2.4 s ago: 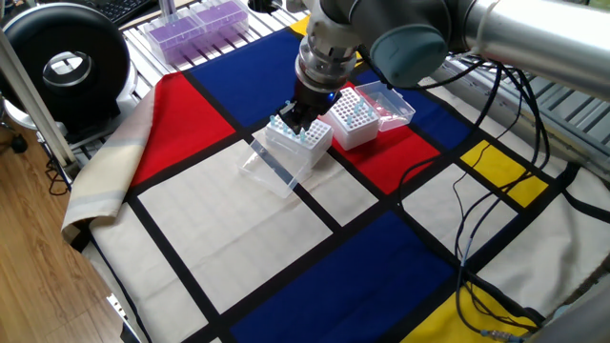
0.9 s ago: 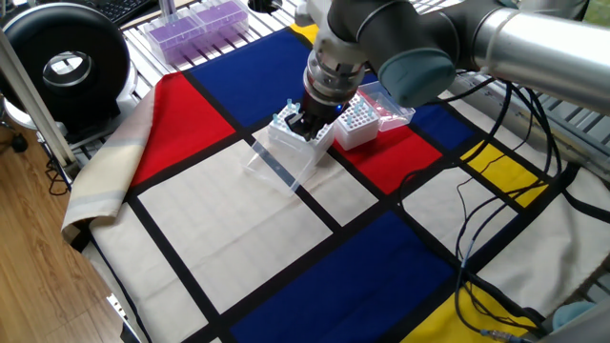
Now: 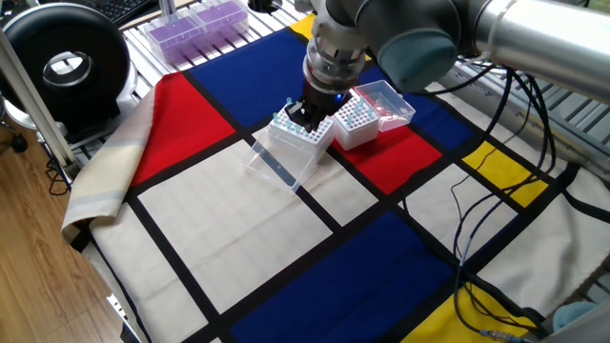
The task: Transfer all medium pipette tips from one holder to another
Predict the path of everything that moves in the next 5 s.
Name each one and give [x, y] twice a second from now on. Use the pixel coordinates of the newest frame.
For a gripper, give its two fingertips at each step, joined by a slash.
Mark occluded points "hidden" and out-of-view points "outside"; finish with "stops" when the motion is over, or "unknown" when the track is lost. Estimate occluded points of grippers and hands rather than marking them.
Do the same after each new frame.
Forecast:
light blue pipette tip: [309, 134] [309, 131] [311, 115] [313, 108] [316, 106] [316, 106] [322, 105] [344, 101] stops
black robot gripper: [308, 132]/[315, 130] [308, 129]/[315, 126] [309, 111]/[315, 110] [311, 103]/[318, 101] [315, 101]/[321, 99] [315, 101]/[321, 99] [321, 100]/[327, 98] [345, 97]/[351, 94] stops

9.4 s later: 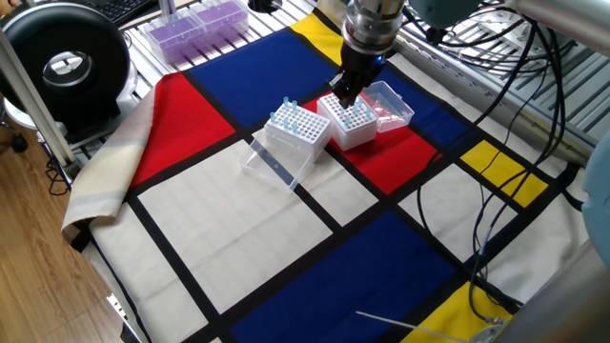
white tip holder with clear lid: [288, 145] [288, 145] [288, 145] [288, 145] [288, 145] [288, 145] [288, 145] [288, 145] [288, 145] [285, 151] [277, 156]
light blue pipette tip: [295, 128] [295, 128] [295, 128] [295, 128] [295, 128] [295, 128] [295, 128] [295, 128] [295, 128] [290, 134] [283, 140]
black robot gripper: [343, 109]/[352, 105] [339, 104]/[347, 102] [337, 104]/[344, 102] [325, 106]/[332, 104] [312, 107]/[319, 105] [310, 109]/[317, 107] [310, 110]/[317, 109] [311, 111]/[317, 110] [311, 111]/[317, 110] [312, 120]/[318, 118] [307, 126]/[314, 124]

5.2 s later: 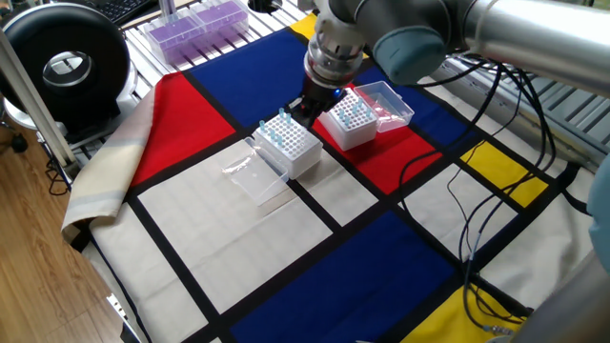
black robot gripper: [305, 128]/[312, 126] [310, 124]/[316, 122] [310, 123]/[317, 121] [301, 123]/[310, 121] [284, 126]/[296, 122] [281, 127]/[294, 123] [278, 129]/[291, 125] [273, 138]/[287, 134] [273, 143]/[287, 138] [275, 145]/[287, 141] [277, 146]/[287, 143]

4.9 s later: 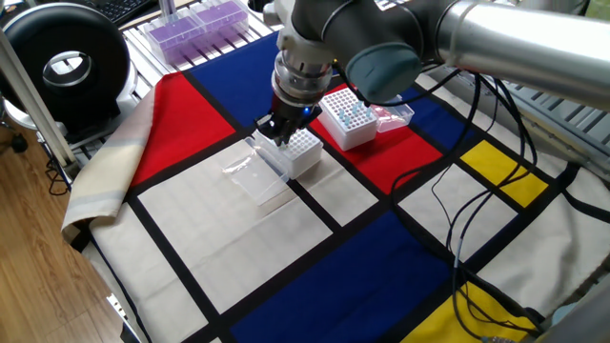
light blue pipette tip: [280, 142] [280, 142] [283, 141] [286, 137] [288, 132] [288, 132] [292, 126] [311, 98] [319, 91] [324, 88] [325, 88]
black robot gripper: [277, 146]/[287, 143] [278, 146]/[287, 143] [280, 142]/[288, 140] [282, 136]/[290, 134] [284, 131]/[292, 129] [284, 131]/[292, 129] [288, 123]/[296, 121] [307, 91]/[314, 89] [316, 84]/[323, 82] [321, 81]/[328, 79] [322, 81]/[329, 79]

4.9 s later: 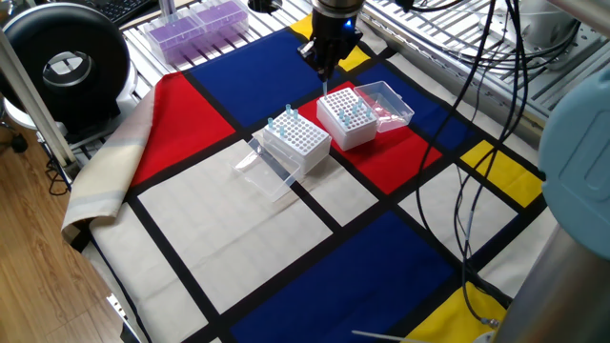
light blue pipette tip: [325, 88] [325, 88] [328, 90] [328, 90] [328, 90] [335, 97] [335, 99] [334, 101] [333, 103] [334, 105] [335, 108]
black robot gripper: [322, 81]/[329, 79] [323, 81]/[329, 79] [326, 83]/[333, 81] [326, 83]/[333, 81] [326, 83]/[333, 81] [332, 91]/[339, 89] [334, 94]/[341, 91] [333, 95]/[339, 92] [332, 98]/[339, 95] [334, 101]/[340, 98] [335, 103]/[342, 99]

